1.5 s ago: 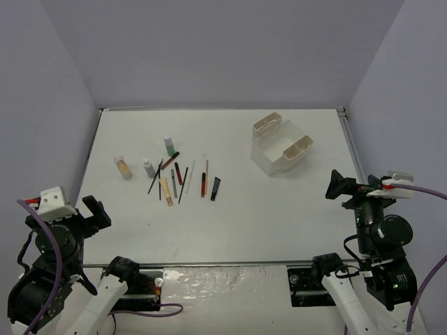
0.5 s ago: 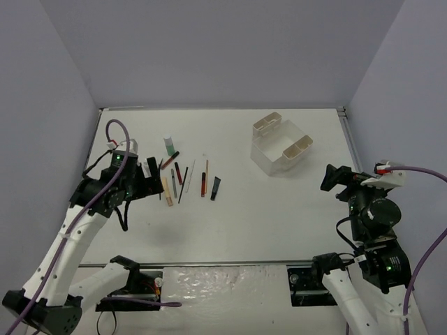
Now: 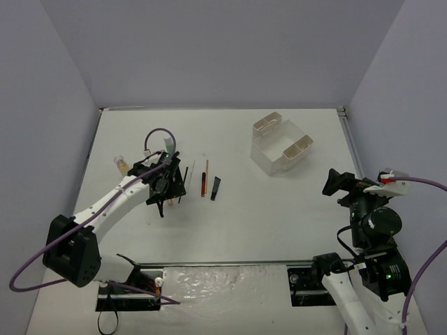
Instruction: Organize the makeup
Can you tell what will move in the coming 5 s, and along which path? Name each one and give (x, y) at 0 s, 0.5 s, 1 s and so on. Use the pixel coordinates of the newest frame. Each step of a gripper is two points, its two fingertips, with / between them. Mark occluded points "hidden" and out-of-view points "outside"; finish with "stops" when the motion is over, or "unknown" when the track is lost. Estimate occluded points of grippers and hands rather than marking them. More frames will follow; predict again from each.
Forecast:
beige makeup tube: (166, 191) hidden hidden hidden (183, 165) (231, 161) (239, 157) (240, 158) (250, 150) (269, 126) (272, 116)
robot's left gripper: (158, 200)/(178, 195) (164, 198)/(176, 195) (165, 200)/(173, 197) (168, 199)/(171, 198) (179, 181)/(183, 181) (218, 175)/(221, 178) (229, 167)/(232, 171) (230, 167)/(233, 170) (203, 161)/(228, 177) (144, 175)/(173, 179) (139, 188)/(168, 191)
robot's right gripper: (332, 169)/(364, 177) (334, 172)/(366, 181) (334, 173)/(366, 181) (334, 173)/(366, 182) (301, 156)/(332, 153) (252, 148)/(270, 141) (233, 161)/(246, 152) (238, 156)/(240, 155) (250, 145)/(253, 144) (274, 115)/(277, 115) (275, 108)/(279, 108)

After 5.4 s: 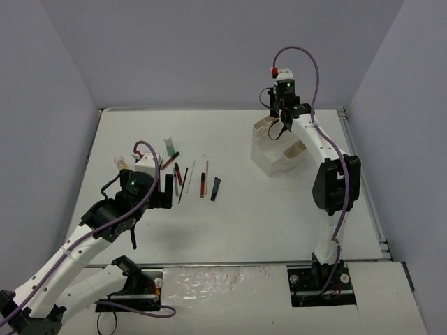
black makeup tube: (215, 188) (215, 188) (215, 188) (215, 188) (215, 188) (222, 185) (234, 179) (243, 175) (248, 173) (254, 172) (267, 141)
robot's left gripper: (139, 188)/(168, 191) (140, 188)/(169, 192) (148, 191)/(176, 196) (182, 188)/(208, 194) (206, 189)/(227, 194) (211, 193)/(220, 196) (218, 195)/(221, 196) (242, 180)/(245, 183) (249, 185)/(252, 188) (247, 182)/(250, 185) (207, 167)/(229, 179)
robot's right gripper: (276, 109)/(279, 109) (277, 111)/(281, 111) (274, 113)/(286, 112) (280, 113)/(308, 113) (290, 147)/(318, 148) (289, 159)/(315, 159) (281, 162)/(306, 161) (254, 167)/(269, 163) (246, 170)/(255, 164) (249, 167)/(251, 166) (266, 133)/(268, 132)

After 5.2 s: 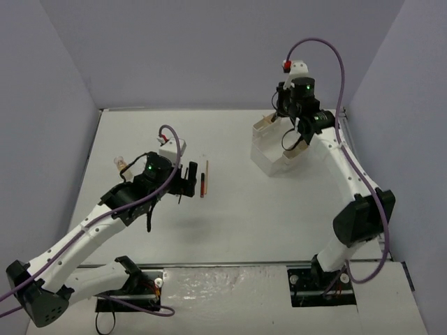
red lip gloss with black cap: (202, 185) (202, 185) (202, 185) (202, 185) (202, 185) (202, 185) (202, 185) (200, 185) (196, 184) (206, 175) (229, 166)
robot's left gripper: (168, 173)/(195, 180) (139, 188)/(168, 192) (140, 190)/(169, 194) (147, 191)/(175, 196) (173, 186)/(199, 190) (191, 187)/(207, 189) (197, 189)/(204, 189) (197, 189)/(203, 189) (197, 191)/(199, 191) (206, 174)/(209, 175) (225, 176)/(227, 178)
robot's right gripper: (278, 103)/(281, 103) (275, 104)/(277, 104) (273, 107)/(280, 106) (268, 104)/(293, 104) (287, 138)/(315, 139) (293, 163)/(320, 165) (292, 171)/(318, 173) (292, 173)/(318, 175) (290, 173)/(317, 175) (267, 169)/(288, 166) (232, 164)/(248, 158)

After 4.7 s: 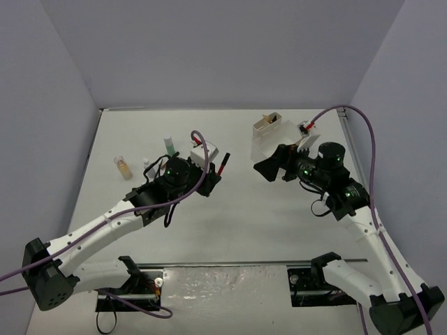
red lip gloss with black cap: (223, 164) (233, 167) (238, 155) (242, 145) hidden hidden hidden hidden (258, 127) stops
robot's left gripper: (217, 174)/(219, 175) (226, 177)/(228, 179) (227, 175)/(230, 177) (178, 166)/(204, 173) (132, 185)/(160, 186) (133, 190)/(161, 191) (138, 190)/(165, 191) (160, 180)/(178, 179) (175, 176)/(182, 175) (177, 179)/(182, 178) (174, 176)/(181, 174)
robot's right gripper: (254, 165)/(273, 161) (226, 165)/(239, 160) (227, 165)/(229, 164) (242, 131)/(246, 131) (259, 109)/(263, 109) (255, 117)/(263, 116) (255, 120)/(275, 118) (277, 148)/(301, 144) (283, 165)/(307, 161) stops

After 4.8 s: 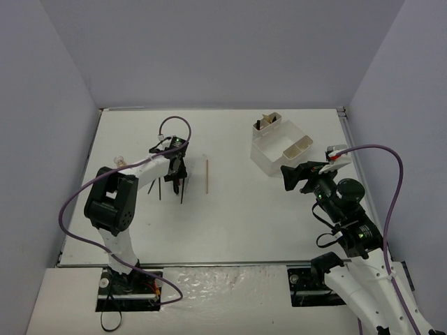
red lip gloss with black cap: (178, 173) hidden hidden hidden hidden hidden hidden (229, 160) (229, 159) (230, 158) (236, 149)
robot's left gripper: (174, 178)/(180, 177) (178, 173)/(185, 172) (174, 173)/(181, 172) (172, 177)/(178, 175) (173, 179)/(178, 178) (176, 178)/(179, 177) (187, 162)/(190, 162) (217, 163)/(219, 165) (223, 165)/(225, 168) (224, 163)/(226, 166) (202, 153)/(223, 173)
robot's right gripper: (283, 166)/(307, 162) (283, 166)/(307, 162) (283, 166)/(307, 162) (283, 166)/(307, 162) (283, 166)/(307, 162) (282, 166)/(307, 162) (268, 161)/(290, 152) (234, 158)/(248, 148) (226, 161)/(236, 153) (230, 158)/(231, 156) (239, 145)/(241, 144)

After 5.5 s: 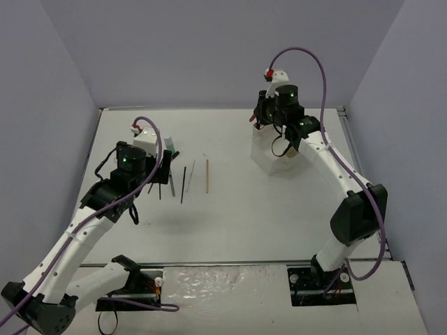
red lip gloss with black cap: (256, 114) (258, 122) (258, 122) hidden hidden (264, 124) stops
robot's left gripper: (136, 161)/(165, 167) (133, 175)/(161, 179) (133, 175)/(162, 180) (134, 175)/(162, 180) (136, 176)/(164, 181) (153, 160)/(177, 167) (166, 161)/(178, 166) (167, 159)/(175, 162) (167, 160)/(173, 163) (166, 161)/(172, 164) (167, 164)/(173, 166)
robot's right gripper: (256, 112)/(259, 112) (258, 120)/(261, 119) (260, 119)/(263, 119) (260, 125)/(264, 124) (253, 123)/(271, 121) (267, 122)/(294, 118) (280, 158)/(307, 152) (282, 162)/(309, 156) stops

